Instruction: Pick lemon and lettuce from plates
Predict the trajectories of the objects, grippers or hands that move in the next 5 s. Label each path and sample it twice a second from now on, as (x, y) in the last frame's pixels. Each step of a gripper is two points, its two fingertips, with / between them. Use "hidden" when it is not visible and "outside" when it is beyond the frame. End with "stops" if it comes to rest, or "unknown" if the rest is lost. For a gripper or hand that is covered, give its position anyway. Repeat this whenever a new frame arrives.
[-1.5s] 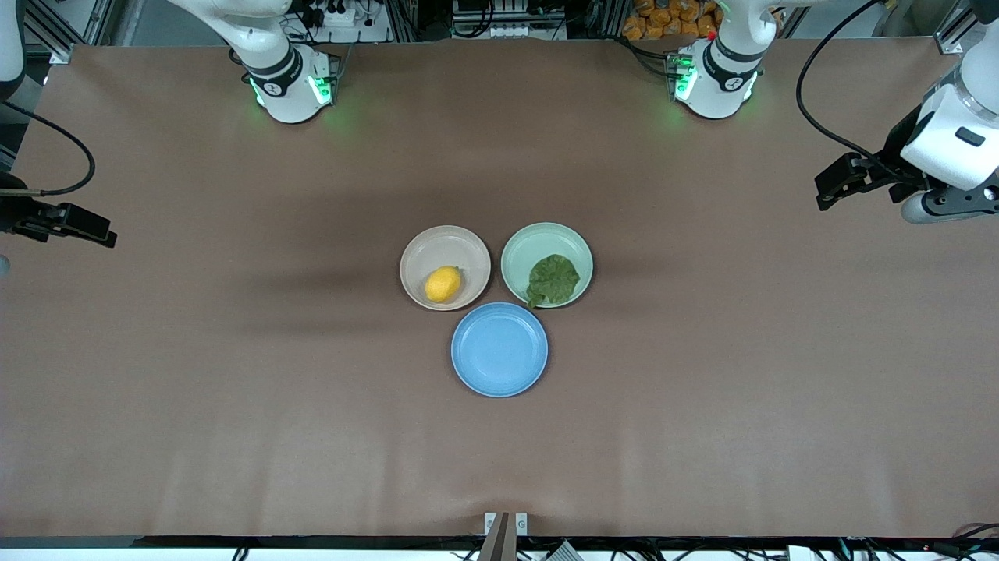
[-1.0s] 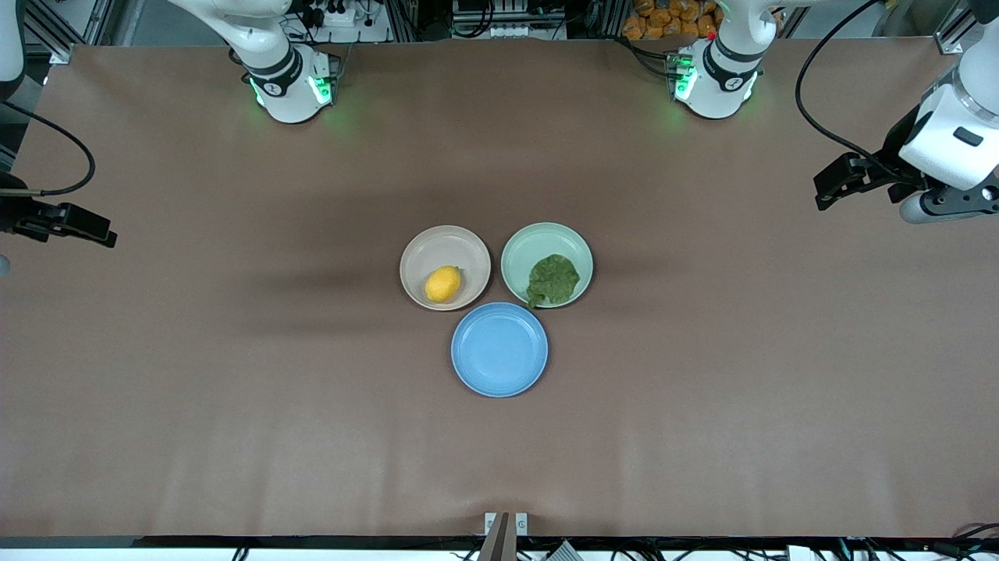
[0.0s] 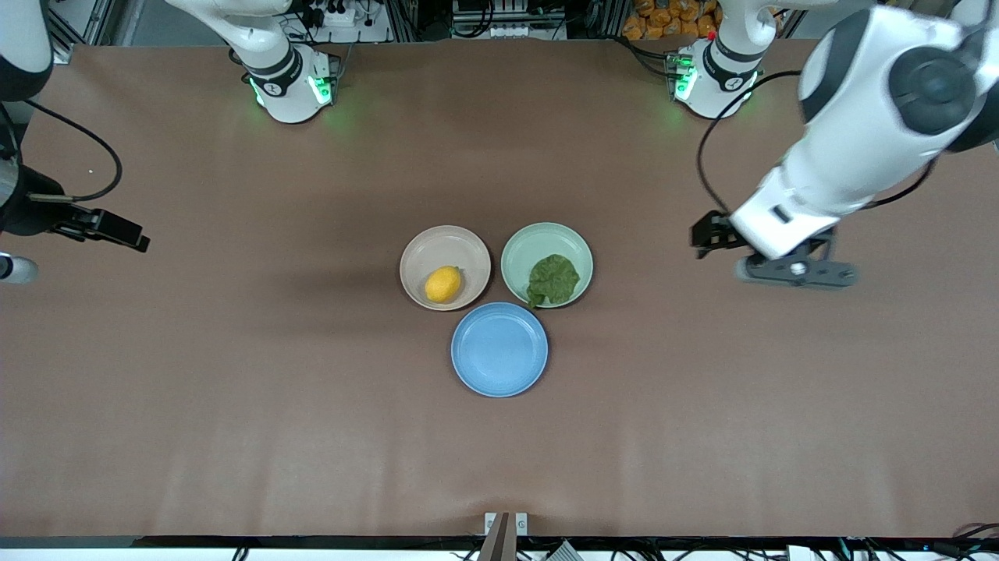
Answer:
robot's left gripper: (700, 254)/(759, 260) (587, 265)/(639, 273) (534, 276)/(579, 280) (524, 285)/(566, 288) (523, 284)/(564, 286) (523, 282)/(561, 282) (529, 283)/(556, 283) (542, 285)/(545, 285) (548, 290)/(550, 290) (570, 298)/(572, 297) (595, 306)/(598, 306)
robot's right gripper: (90, 237)/(147, 246) (124, 252)/(176, 266) (173, 251)/(220, 272) (251, 260)/(294, 285) (321, 272)/(360, 300) (360, 272)/(395, 303) (394, 276)/(426, 307) (408, 278)/(441, 307) (418, 285)/(450, 312) (419, 283)/(451, 309) (423, 278)/(454, 303)

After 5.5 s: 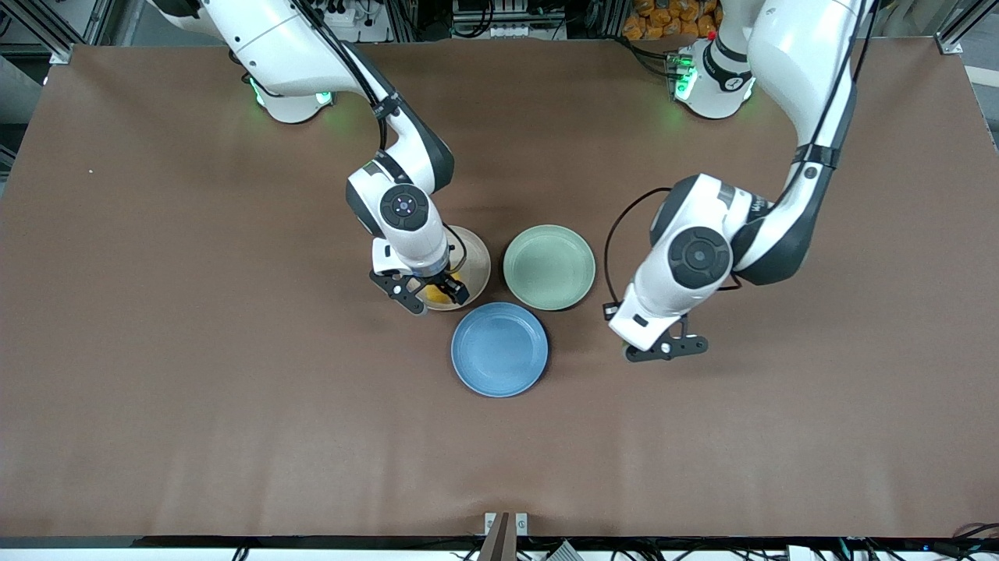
yellow lemon: (443, 284) (443, 284) (443, 284) (443, 284) (443, 284) (433, 287) (412, 290) (364, 273) (297, 242) (233, 224) (168, 213)
robot's left gripper: (630, 318)/(633, 317) (680, 325)/(682, 324) (714, 335)/(718, 334) (714, 347)/(743, 340) (714, 354)/(760, 341) (721, 355)/(769, 341) (731, 353)/(783, 343) (759, 351)/(814, 347) (780, 335)/(838, 331) (799, 293)/(862, 287) (817, 251)/(883, 243)
robot's right gripper: (424, 274)/(455, 298) (426, 275)/(456, 298) (428, 271)/(459, 293) (428, 275)/(456, 296) (433, 281)/(452, 295) (429, 287)/(448, 301) (410, 289)/(430, 304) (371, 275)/(394, 289) (291, 240)/(319, 251) (235, 221)/(265, 230) (165, 217)/(200, 221)

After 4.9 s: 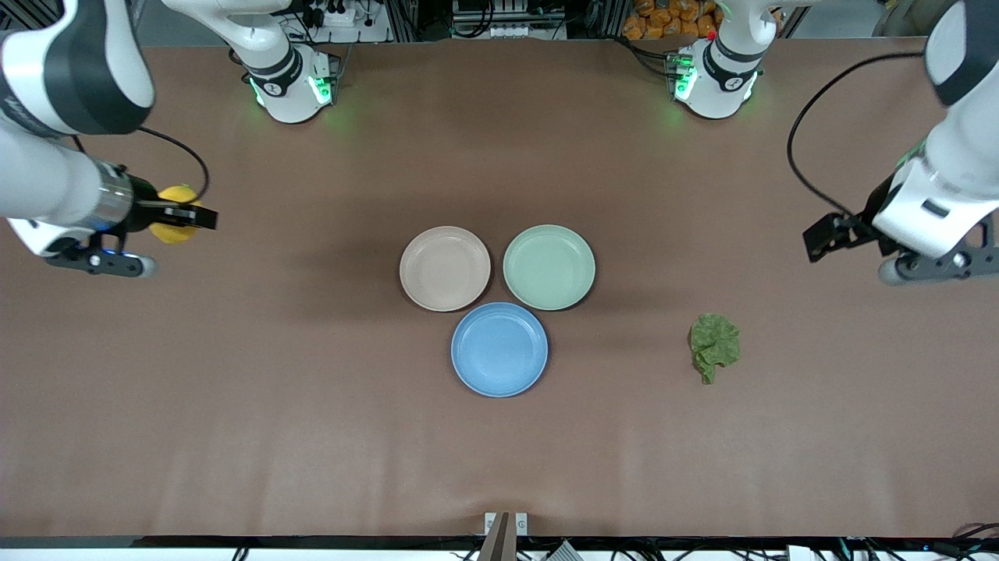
yellow lemon: (175, 214) (128, 208) (126, 215) (143, 236) (159, 256) (180, 277) (203, 285) (219, 284) (231, 287) (239, 290) (242, 293)
robot's left gripper: (813, 257)/(879, 250) (842, 218)/(909, 211) (841, 197)/(909, 192) (846, 198)/(915, 193) (845, 200)/(913, 195) (839, 206)/(905, 202) stops
robot's right gripper: (174, 217)/(208, 222) (129, 213)/(164, 214) (126, 220)/(162, 220) (128, 248)/(163, 246) (158, 266)/(190, 263) (175, 286)/(206, 282) (198, 294)/(226, 289) (213, 291)/(241, 286) (221, 295)/(248, 291) (233, 300)/(258, 296) (233, 300)/(261, 296)

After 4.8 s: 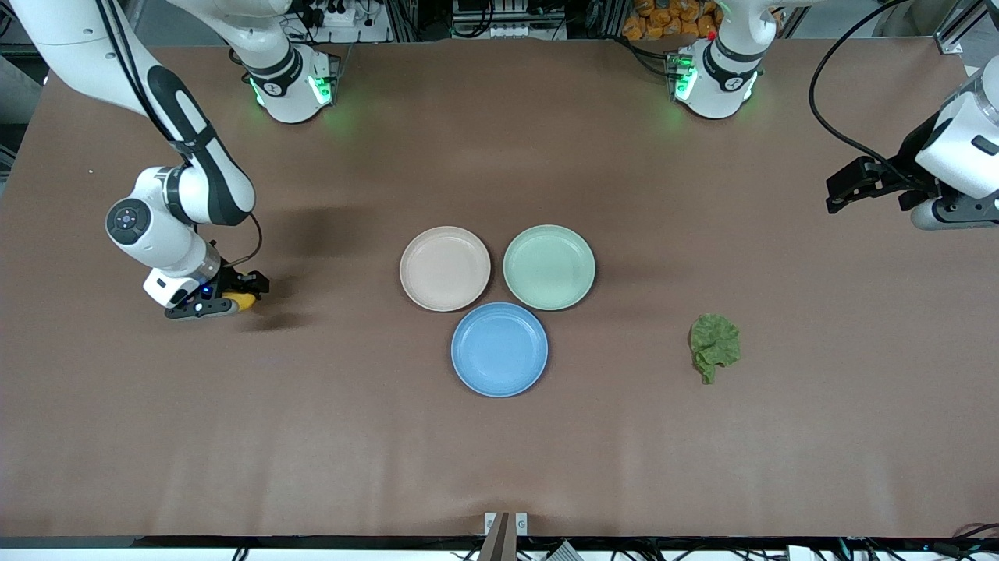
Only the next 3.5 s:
robot's right gripper: (234, 300)/(259, 296) (225, 300)/(263, 295) (223, 302)/(262, 296) (207, 297)/(247, 292) (183, 297)/(226, 292) (142, 303)/(191, 300) (95, 283)/(152, 286) (57, 239)/(119, 243)

